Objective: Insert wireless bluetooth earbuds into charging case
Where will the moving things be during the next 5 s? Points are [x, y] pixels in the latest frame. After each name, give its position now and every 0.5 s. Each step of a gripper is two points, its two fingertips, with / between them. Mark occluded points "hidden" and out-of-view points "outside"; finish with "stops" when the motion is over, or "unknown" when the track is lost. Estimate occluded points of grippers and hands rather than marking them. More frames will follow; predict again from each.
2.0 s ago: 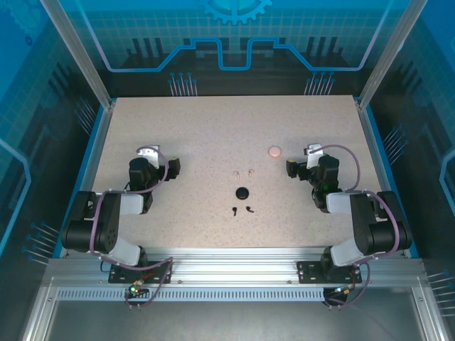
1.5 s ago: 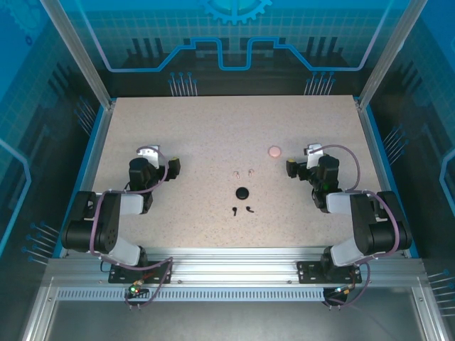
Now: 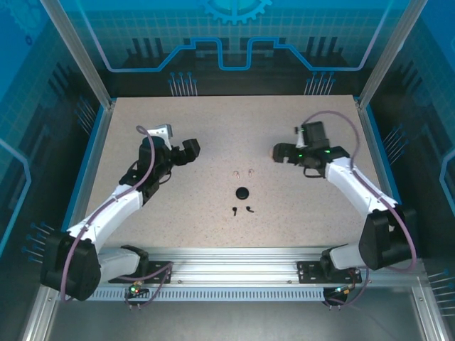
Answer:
black round charging case: [242, 193] [242, 193] [242, 193] [242, 192] [238, 186] [235, 180] [227, 161] [221, 148] stops
robot's left gripper: [172, 145]/[194, 140] [180, 158]/[201, 148] [174, 153]/[195, 144] [168, 149]/[188, 137] [170, 151]/[190, 140] [175, 153]/[192, 142] [196, 153]/[210, 145] [213, 149]/[221, 145] [216, 147]/[222, 144] stops
robot's right gripper: [278, 152]/[302, 157] [234, 194]/[255, 189] [233, 196]/[252, 191] [234, 195]/[250, 192] [237, 195]/[248, 192] [230, 179]/[241, 179] [228, 139]/[235, 148] [219, 142]/[224, 151] stops

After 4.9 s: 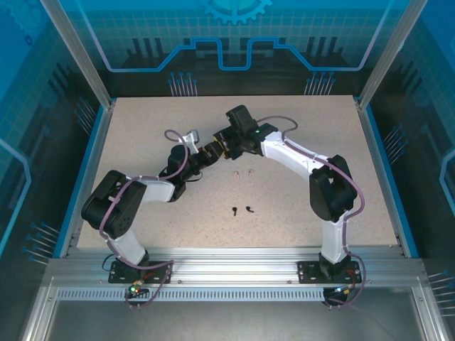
black round charging case: [220, 146] [220, 146] [220, 146] [222, 146] [229, 146] stops
robot's left gripper: [215, 146]/[222, 142] [218, 145]/[221, 144] [218, 145]/[220, 144] [220, 142]/[222, 142] [229, 146]/[230, 145] stops
robot's right gripper: [218, 140]/[222, 150] [218, 141]/[222, 151] [217, 136]/[224, 155] [250, 126]/[264, 141] [243, 150]/[257, 154] [239, 147]/[251, 151] [238, 146]/[249, 151] [243, 150]/[254, 155] [236, 149]/[245, 153] [235, 147]/[241, 150] [234, 146]/[240, 149]

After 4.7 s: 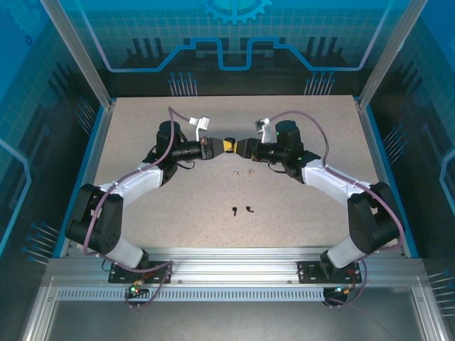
black round charging case: [230, 146] [230, 145] [229, 144] [235, 145] [246, 147] [241, 149] [239, 149] [237, 149] [237, 149] [231, 151] [204, 124]
robot's left gripper: [230, 144]/[231, 143] [230, 143]/[232, 143] [230, 143]/[232, 143] [229, 144]/[234, 143] [223, 125]/[232, 129] [234, 146]/[239, 148] [236, 153]/[239, 154] [237, 154]/[239, 155] [238, 154]/[239, 155] [231, 155]/[233, 156] [207, 127]/[210, 128]
robot's right gripper: [234, 146]/[240, 149] [234, 147]/[239, 150] [233, 147]/[237, 149] [236, 149]/[236, 149] [253, 147]/[253, 147] [249, 146]/[249, 146] [245, 146]/[245, 146] [243, 147]/[243, 147] [242, 147]/[248, 143] [254, 138]/[266, 135] [232, 189]/[245, 188]

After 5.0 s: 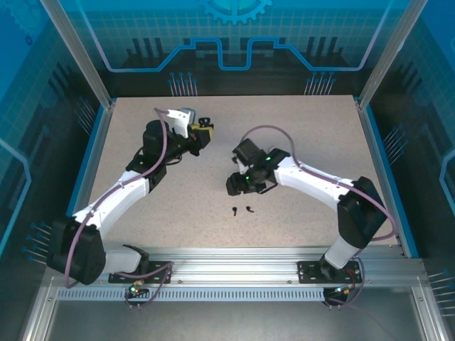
black round charging case: [204, 124] [193, 114] [193, 115] [193, 115] [195, 116] [200, 119] [227, 134] [238, 131] stops
black earbud: [235, 211] [235, 211] [235, 211] [234, 211] [235, 210] [238, 200] hidden hidden hidden hidden hidden
robot's left gripper: [206, 126]/[210, 127] [196, 116]/[200, 117] [195, 117]/[199, 118] [195, 117]/[199, 118] [196, 118]/[200, 119] [204, 123]/[208, 124] [228, 134]/[232, 138] [239, 131]/[243, 136] stops
robot's right gripper: [232, 190]/[245, 189] [227, 210]/[237, 209] [230, 209]/[239, 209] [230, 209]/[238, 209] [233, 209]/[236, 209] [239, 193]/[240, 193] [260, 127]/[262, 127] [248, 116]/[249, 115] [244, 123]/[245, 122] [243, 125]/[244, 124] [240, 129]/[241, 129]

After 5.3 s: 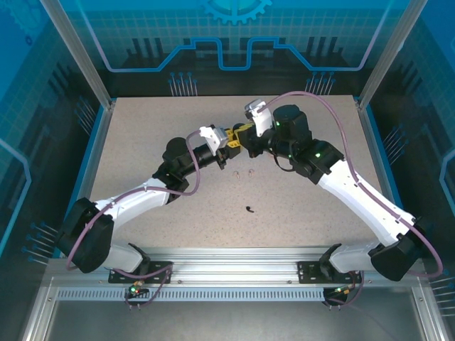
black round charging case: [240, 131] [240, 129] [235, 126] [231, 124] [230, 125] [230, 126] [229, 126] [230, 128] [232, 129] stops
black earbud: hidden [240, 132] [236, 129] [233, 127] [231, 129] [231, 129] [231, 129] [232, 130] [233, 132] stops
black earbud: [250, 210] [250, 210] [250, 210] [250, 210] [250, 210] [250, 210] [251, 205] [257, 172] [263, 138] [261, 123] [252, 125]
robot's left gripper: [241, 132]/[244, 136] [240, 129]/[243, 134] [235, 127]/[239, 131] [231, 125]/[235, 129] [230, 126]/[234, 130] [230, 126]/[234, 130] [229, 126]/[233, 130] [229, 126]/[233, 130] [231, 128]/[235, 132] [235, 131]/[238, 136] [238, 130]/[241, 134]
robot's right gripper: [238, 131]/[240, 130] [249, 117]/[266, 115] [266, 169]/[282, 171] [245, 202]/[256, 200] [243, 206]/[253, 203] [245, 208]/[253, 205] [247, 207]/[252, 206] [250, 204]/[251, 204] [268, 146]/[269, 146] [259, 103]/[260, 103] [244, 116]/[244, 116]

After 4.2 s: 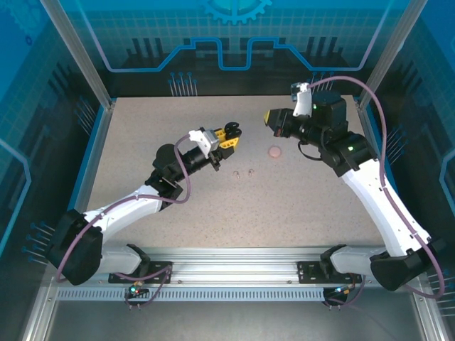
black earbud: [266, 123] [257, 124] [247, 125] [241, 128] [240, 129] [240, 130] [241, 132] [240, 132] [239, 131] [238, 130] [241, 136]
robot's right gripper: [268, 114]/[269, 114] [246, 108]/[247, 108] [244, 117]/[245, 117] [245, 120]/[245, 120] [244, 121]/[244, 121] [244, 122]/[244, 122] [244, 124]/[245, 124] [247, 126]/[248, 126] [246, 130]/[248, 131] [244, 124]/[255, 126] [258, 118]/[272, 122]

